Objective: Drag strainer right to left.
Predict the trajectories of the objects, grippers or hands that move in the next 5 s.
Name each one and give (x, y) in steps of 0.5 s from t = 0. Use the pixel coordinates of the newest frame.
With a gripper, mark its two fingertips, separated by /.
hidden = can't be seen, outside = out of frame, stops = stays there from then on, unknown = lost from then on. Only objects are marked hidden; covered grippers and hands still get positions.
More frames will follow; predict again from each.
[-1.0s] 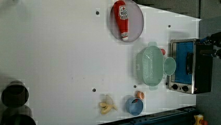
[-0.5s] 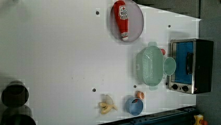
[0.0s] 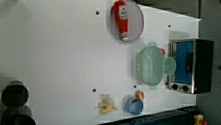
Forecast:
green oval strainer: (150, 66) (150, 66) (150, 66) (150, 66) (145, 67) (138, 69) (125, 68) (114, 71) (109, 69) (101, 69) (93, 70)
black two-finger gripper: outside (152, 67)/(160, 81) (145, 61)/(148, 75) (144, 61)/(145, 75) (138, 61)/(139, 76) (130, 62)/(130, 77) (114, 61)/(115, 76) (103, 65)/(105, 81) (96, 62)/(97, 79) (87, 61)/(88, 80) (77, 62)/(79, 81)

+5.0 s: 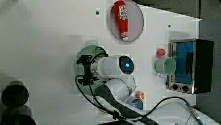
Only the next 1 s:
green oval strainer: (92, 70) (90, 70) (87, 70)
black two-finger gripper: (77, 62)/(78, 81) (93, 57)/(98, 75) (109, 52)/(119, 69)

